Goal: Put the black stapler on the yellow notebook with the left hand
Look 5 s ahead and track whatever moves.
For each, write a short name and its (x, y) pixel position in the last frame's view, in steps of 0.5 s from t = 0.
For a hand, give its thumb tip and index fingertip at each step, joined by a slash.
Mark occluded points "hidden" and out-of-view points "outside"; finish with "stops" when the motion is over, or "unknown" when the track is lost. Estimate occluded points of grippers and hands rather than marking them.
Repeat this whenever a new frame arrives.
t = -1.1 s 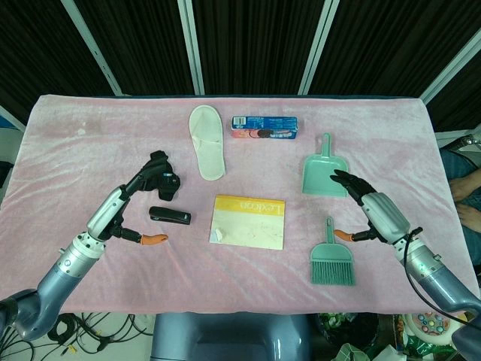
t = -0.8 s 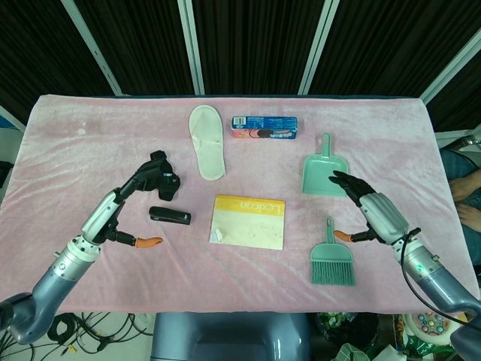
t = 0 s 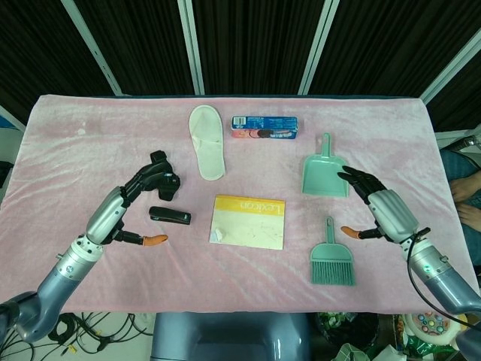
black stapler: (170, 215) (170, 215) (170, 215) (170, 215) (170, 215) (171, 214) (178, 211) (203, 208) (232, 211) (245, 213) (254, 215)
left robot hand: (168, 237)/(170, 173) (160, 211)/(163, 166) (144, 215)/(161, 172) (141, 220)/(158, 185) (156, 222)/(168, 194) (167, 219)/(174, 205) (175, 214)/(180, 204) (199, 212)/(204, 201) (229, 216)/(235, 205) (243, 218)/(250, 206) (247, 224)/(260, 200)
right robot hand: (341, 228)/(337, 173) (367, 230)/(367, 178) (396, 253)/(405, 206) (398, 262)/(408, 216) (396, 262)/(407, 216) (397, 261)/(408, 216) (398, 261)/(410, 216) (400, 260)/(412, 215) (400, 260)/(412, 215) (398, 261)/(409, 216) (394, 262)/(403, 217)

